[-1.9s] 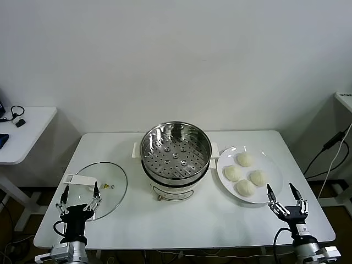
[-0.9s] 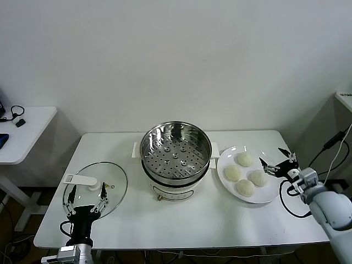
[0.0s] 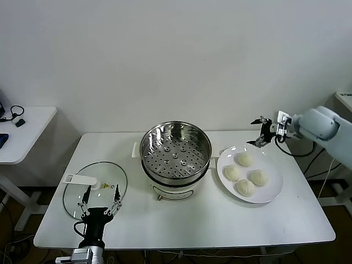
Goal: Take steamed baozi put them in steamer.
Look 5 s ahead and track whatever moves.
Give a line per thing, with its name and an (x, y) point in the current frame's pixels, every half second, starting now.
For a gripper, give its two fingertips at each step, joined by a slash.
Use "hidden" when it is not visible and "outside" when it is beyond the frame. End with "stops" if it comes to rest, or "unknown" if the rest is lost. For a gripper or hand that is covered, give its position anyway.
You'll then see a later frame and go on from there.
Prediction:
white baozi: (245, 159) (245, 159) (245, 159) (245, 159) (245, 159) (245, 159) (245, 159) (245, 156) (241, 138) (226, 123) (197, 120)
robot's right gripper: (251, 123)/(248, 142) (255, 139)/(259, 157) (249, 140)/(254, 156) (242, 146)/(247, 162) (246, 148)/(250, 163) (246, 150)/(249, 165) (244, 151)/(247, 164) (246, 149)/(248, 158) (243, 130)/(248, 140) (217, 112)/(226, 122) (185, 111)/(198, 120)

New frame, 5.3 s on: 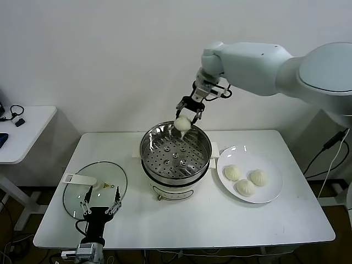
white baozi: (183, 124) (175, 130) (175, 134) (174, 135) (169, 139) stops
robot's right gripper: (173, 119)/(187, 126) (167, 126)/(181, 132) (167, 129)/(181, 135) (165, 130)/(180, 136) (162, 128)/(180, 136) (175, 121)/(194, 130) (197, 121)/(215, 134) (227, 125)/(240, 143) (241, 145)/(247, 163) (240, 152)/(245, 169) (236, 156)/(241, 173)

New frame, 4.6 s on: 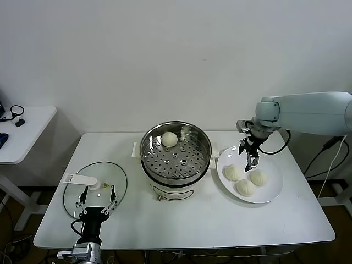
white baozi: (233, 173) (233, 173) (233, 173) (232, 173) (232, 173) (232, 172) (236, 165) (234, 148) (218, 130) (190, 136) (162, 142)
robot's right gripper: (239, 152)/(244, 169) (235, 157)/(240, 174) (231, 160)/(236, 176) (229, 160)/(234, 176) (228, 161)/(233, 177) (230, 165)/(233, 174) (235, 159)/(238, 168) (236, 139)/(240, 148) (211, 119)/(216, 129) (174, 124)/(178, 134) (159, 135)/(162, 145)

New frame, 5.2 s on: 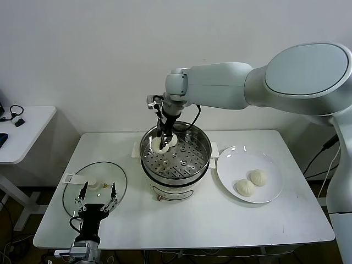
white baozi: (160, 145) (157, 148) (155, 153) stops
robot's left gripper: (87, 182)/(114, 183) (87, 183)/(113, 183) (87, 182)/(113, 183) (88, 182)/(114, 183) (89, 184)/(115, 185) (87, 185)/(114, 186) (88, 188)/(114, 188) (87, 188)/(114, 189) stops
robot's right gripper: (157, 138)/(159, 148) (154, 141)/(157, 152) (155, 137)/(159, 155) (172, 131)/(177, 149) (205, 128)/(212, 146) (234, 143)/(243, 162) (247, 157)/(255, 176) (246, 165)/(253, 184) (246, 171)/(253, 190) (245, 176)/(251, 195) (242, 177)/(248, 195)

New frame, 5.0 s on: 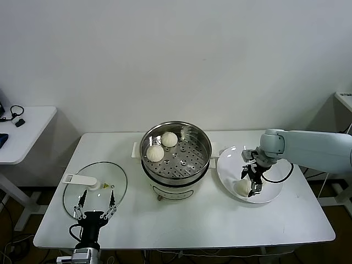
white baozi: (245, 188) (245, 186) (245, 178) (241, 156) (228, 141) (205, 148) (183, 156) (174, 161) (175, 164) (176, 167) (176, 168)
robot's right gripper: (242, 177)/(248, 195) (243, 178)/(247, 192) (242, 172)/(247, 186) (240, 147)/(249, 160) (220, 125)/(234, 135) (186, 134)/(204, 141) (167, 151)/(185, 155) (164, 159)/(182, 163) (164, 160)/(183, 165) (164, 155)/(186, 161) (176, 147)/(197, 156)

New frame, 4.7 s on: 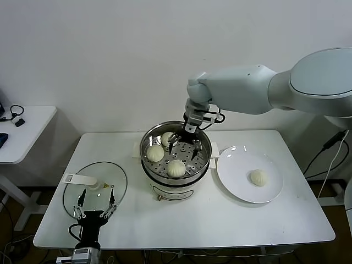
white baozi: (259, 178) (259, 178) (259, 178) (259, 178) (259, 178) (259, 178) (259, 178) (259, 177) (260, 174) (261, 171) (254, 156)
robot's right gripper: (169, 152)/(190, 158) (186, 141)/(207, 151) (225, 136)/(242, 152) (254, 149)/(267, 167) (261, 155)/(272, 173) (259, 161)/(268, 179) (257, 166)/(265, 183) (255, 168)/(263, 185) (256, 170)/(262, 183) (259, 167)/(265, 180) (259, 150)/(266, 164)

